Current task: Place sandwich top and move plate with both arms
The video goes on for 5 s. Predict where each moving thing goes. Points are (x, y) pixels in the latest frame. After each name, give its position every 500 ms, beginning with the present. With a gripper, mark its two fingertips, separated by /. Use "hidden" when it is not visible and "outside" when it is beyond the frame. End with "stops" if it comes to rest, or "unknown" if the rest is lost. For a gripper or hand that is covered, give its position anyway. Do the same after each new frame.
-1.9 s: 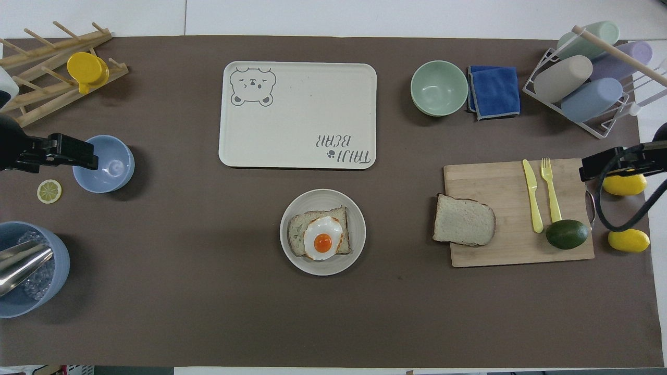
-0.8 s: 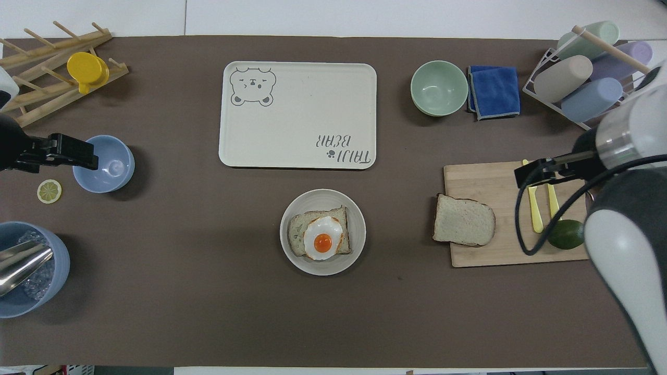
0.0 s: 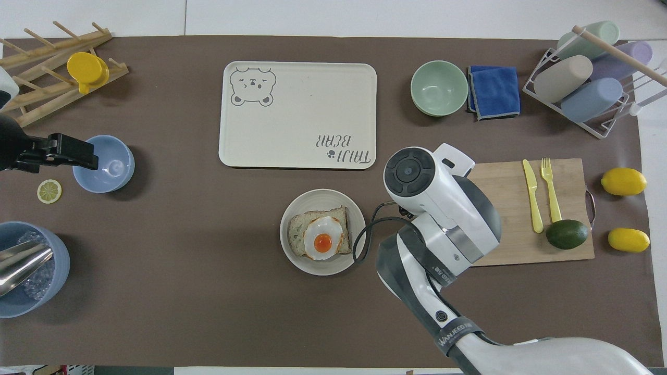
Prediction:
plain bread slice: hidden (464, 221) (459, 219) (421, 216) (340, 232) (326, 228) (322, 228) stops
robot's left gripper: (91, 161)/(35, 165) (92, 161)/(36, 165) (93, 162)/(37, 166) (93, 163)/(37, 167) (93, 163)/(37, 167) (93, 163)/(37, 166) (97, 163)/(42, 166) (125, 171)/(76, 177) (229, 217)/(188, 221) (269, 233)/(238, 237) (285, 236)/(258, 238)
robot's right gripper: (460, 205)/(420, 210) (457, 215)/(420, 220) (457, 216)/(434, 221) (401, 208)/(396, 210) (317, 235)/(315, 236) (309, 229)/(306, 230) (308, 223)/(284, 233) (435, 168)/(384, 172) (575, 175)/(516, 181) (608, 175)/(551, 181) (617, 177)/(560, 182)

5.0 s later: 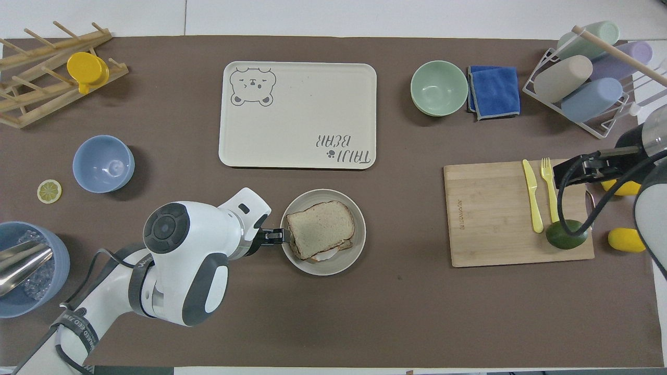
plain bread slice: (320, 228) (320, 228) (320, 228) (320, 231) (309, 189) (286, 115) (285, 105) stops
round white plate: (323, 231) (323, 231) (323, 231) (323, 236) (313, 195) (293, 124) (290, 116) stops
bread slice with fried egg: (320, 232) (320, 232) (320, 232) (320, 237) (309, 198) (289, 126) (288, 117) stops
robot's left gripper: (284, 235)/(257, 238) (290, 237)/(267, 239) (288, 238)/(276, 239) (285, 238)/(283, 238) (265, 198)/(264, 198) (250, 133)/(249, 133) (252, 123)/(251, 124) (239, 104)/(219, 112) (135, 103)/(91, 116) (94, 155)/(39, 164) (107, 174)/(55, 178)
robot's right gripper: (616, 177)/(559, 182) (637, 173)/(579, 174) (647, 173)/(590, 172) stops

